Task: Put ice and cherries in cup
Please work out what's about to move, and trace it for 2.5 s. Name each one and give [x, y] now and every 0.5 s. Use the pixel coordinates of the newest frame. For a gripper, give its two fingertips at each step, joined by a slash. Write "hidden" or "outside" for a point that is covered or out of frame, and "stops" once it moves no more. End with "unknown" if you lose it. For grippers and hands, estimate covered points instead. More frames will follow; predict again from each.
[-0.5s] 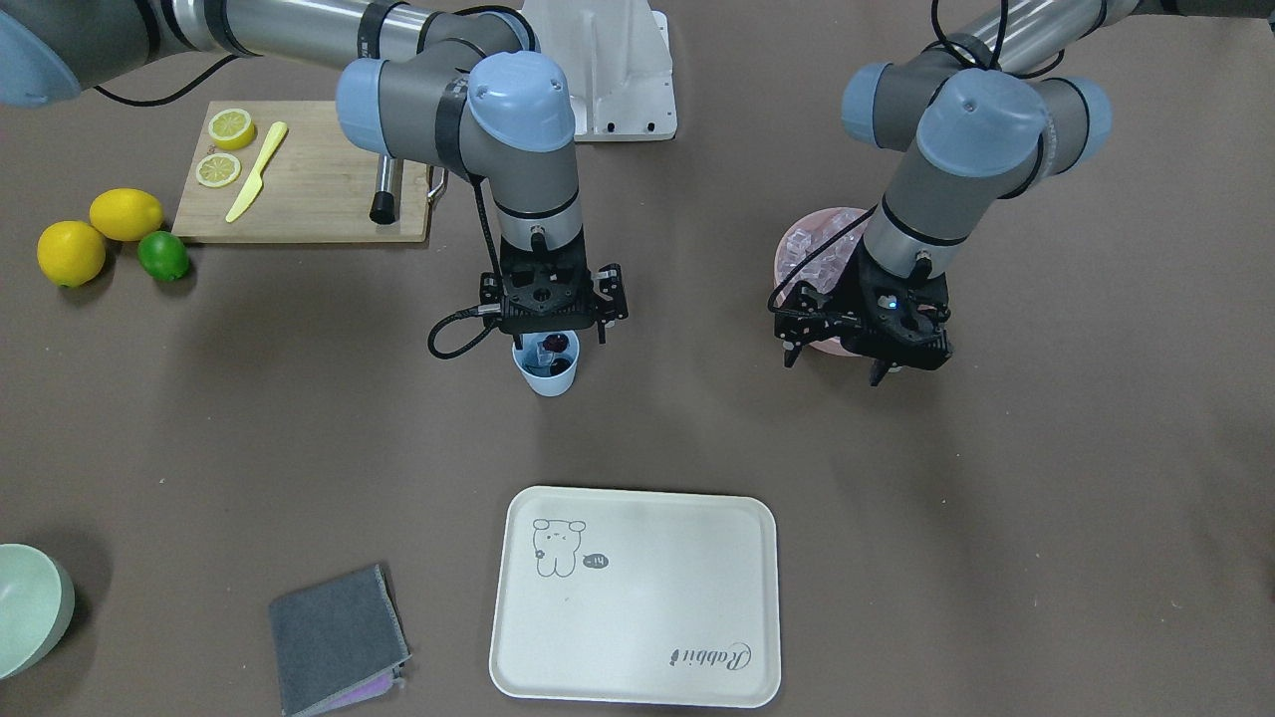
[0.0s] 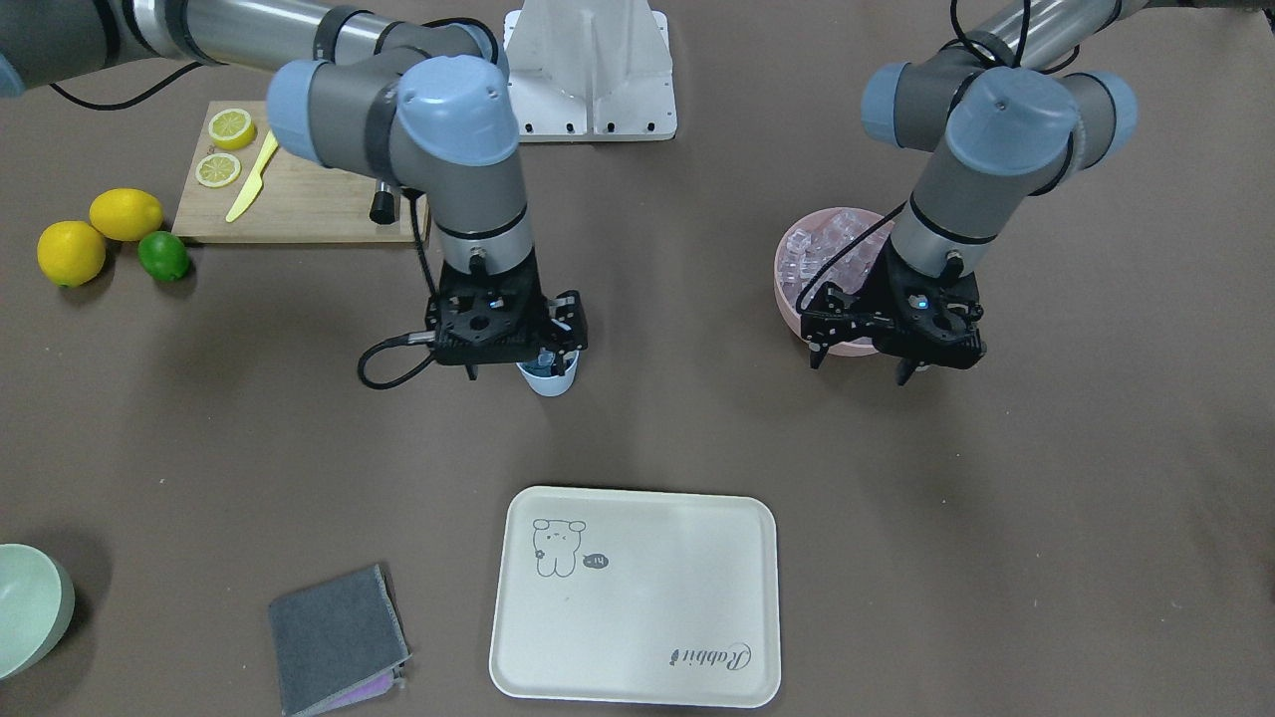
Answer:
robot's left gripper: [894, 381]/[817, 365] [1007, 372]/[929, 364] [1251, 363]/[1162, 352] outside outside outside
robot's right gripper: [559, 374]/[478, 378] [277, 459]/[185, 473] outside outside outside outside

